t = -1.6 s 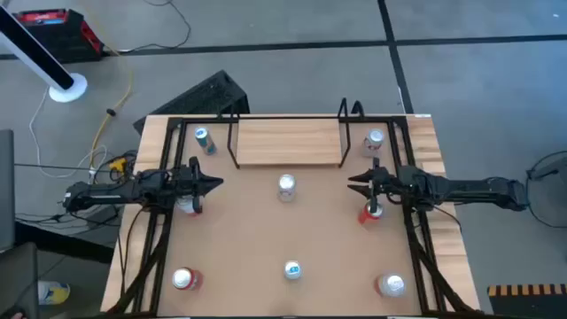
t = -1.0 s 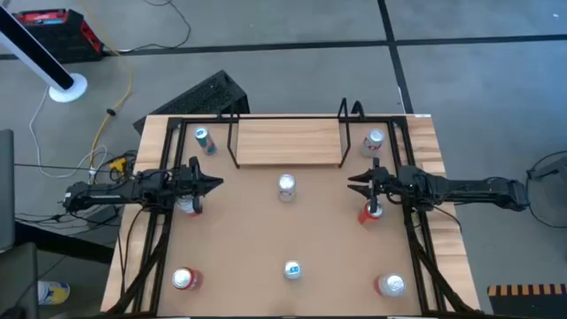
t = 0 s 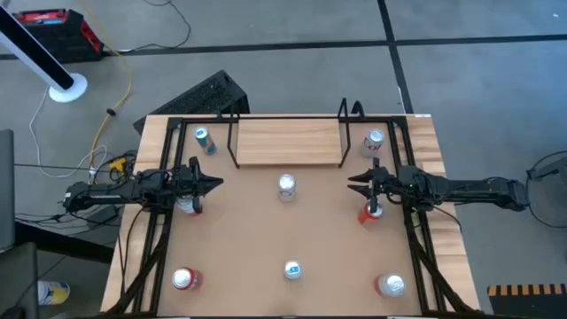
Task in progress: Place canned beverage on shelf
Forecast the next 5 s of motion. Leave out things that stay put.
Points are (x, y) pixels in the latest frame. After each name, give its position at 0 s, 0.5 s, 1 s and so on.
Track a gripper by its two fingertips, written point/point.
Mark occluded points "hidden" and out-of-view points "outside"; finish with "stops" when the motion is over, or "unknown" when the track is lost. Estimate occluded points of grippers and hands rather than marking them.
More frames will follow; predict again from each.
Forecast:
robot's left gripper: (223, 181)/(223, 181) (223, 181)/(223, 181) (223, 181)/(223, 181) (221, 175)/(221, 175) (218, 167)/(218, 167) (216, 165)/(216, 165) (215, 162)/(216, 168) (215, 160)/(218, 172) stops
robot's right gripper: (347, 186)/(348, 179) (347, 186)/(348, 179) (347, 186)/(348, 179) (348, 176)/(349, 169) (363, 160)/(364, 153) (340, 167)/(341, 158) (303, 184)/(302, 172) (287, 184)/(286, 165) (284, 190)/(282, 171) stops

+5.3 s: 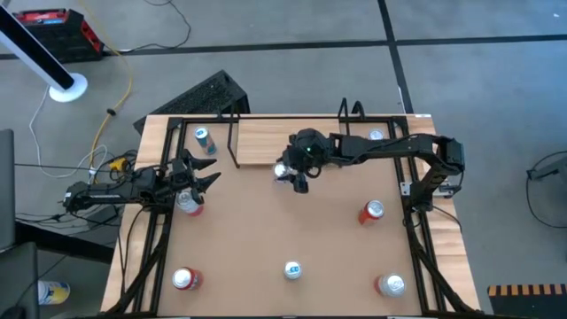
silver Diet Coke can: (282, 173) (265, 141) (250, 131) (252, 122) (255, 120) stops
robot's right gripper: (277, 177)/(276, 161) (262, 140)/(264, 125) (242, 129)/(244, 115) (246, 117)/(250, 104) (249, 115)/(253, 103) (250, 117)/(254, 105) (250, 119)/(255, 105) (248, 110)/(253, 96) (307, 95)/(313, 81) (360, 118)/(370, 107) (370, 136)/(382, 126)

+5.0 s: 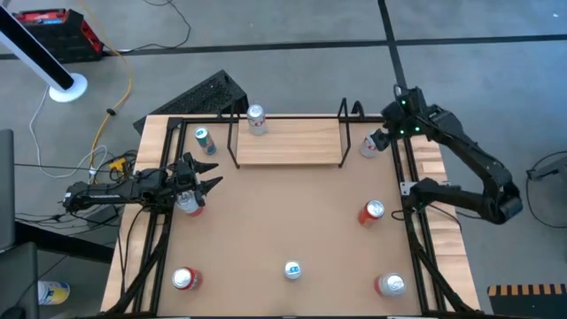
robot's right gripper: (370, 136)/(382, 126) (368, 137)/(382, 129) (368, 142)/(381, 134) (369, 141)/(380, 134) (370, 140)/(380, 133) (371, 139)/(380, 134) (370, 138)/(381, 130) (366, 146)/(381, 137) (364, 151)/(377, 143) (371, 132)/(383, 122) (324, 121)/(333, 104)

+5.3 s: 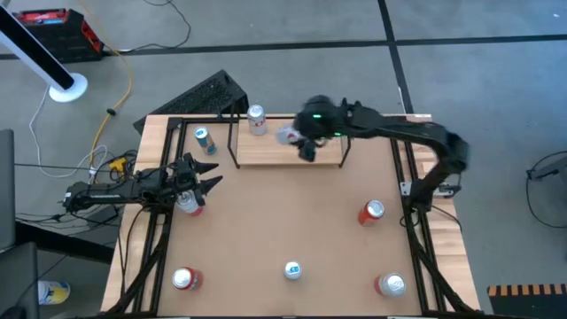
silver Diet Coke can: (290, 134) (291, 137) (292, 140) (293, 143) (294, 145) (292, 145) (290, 145) stops
robot's right gripper: (290, 143)/(293, 125) (290, 150)/(292, 136) (291, 153)/(293, 137) (295, 152)/(298, 136) (296, 151)/(299, 135) (292, 151)/(295, 136) (291, 151)/(293, 136) (283, 150)/(286, 134) (287, 151)/(291, 135) (287, 150)/(292, 132) (294, 152)/(298, 134)

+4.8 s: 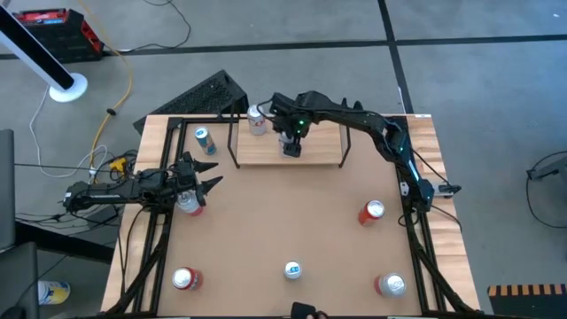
silver Diet Coke can: (287, 144) (288, 143) (288, 143) (288, 143) (282, 143) (270, 142) (262, 141) (257, 141) stops
robot's left gripper: (218, 165)/(223, 176) (217, 163)/(222, 175) (216, 161)/(222, 172) (216, 161)/(221, 172) (216, 161)/(222, 172) (216, 161)/(222, 172) (216, 161)/(222, 172) (216, 161)/(222, 172) (216, 161)/(222, 172) (205, 161)/(208, 172) (201, 172)/(205, 184)
robot's right gripper: (289, 151)/(294, 133) (306, 153)/(310, 135) (321, 133)/(322, 130) (309, 136)/(309, 136) (297, 143)/(297, 143) (279, 140)/(279, 140) (267, 139)/(267, 139) (264, 130)/(264, 130) (263, 129)/(263, 128) (284, 146)/(284, 145) (300, 161)/(300, 160)

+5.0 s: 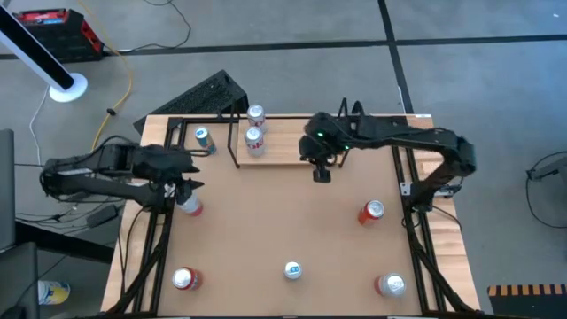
silver can with red base: (189, 203) (189, 203) (189, 203) (189, 203) (190, 203) (211, 200) (246, 190) (264, 172) (282, 155) (289, 148) (289, 148)
robot's left gripper: (201, 172)/(205, 184) (189, 181)/(194, 193) (187, 187)/(193, 204) (188, 187)/(194, 204) (186, 194)/(192, 210) (199, 191)/(203, 206) (265, 166)/(260, 182) (286, 133)/(281, 147) (287, 133)/(280, 150) (281, 123)/(275, 142) (258, 130)/(257, 142)
robot's right gripper: (300, 161)/(300, 160) (299, 161)/(299, 161) (299, 162)/(299, 161) (298, 161)/(298, 161) (299, 162)/(299, 161) (304, 163)/(304, 162) (320, 163)/(320, 162) (328, 166)/(329, 165) (331, 156)/(332, 155) (329, 157)/(329, 156) (302, 167)/(302, 166)

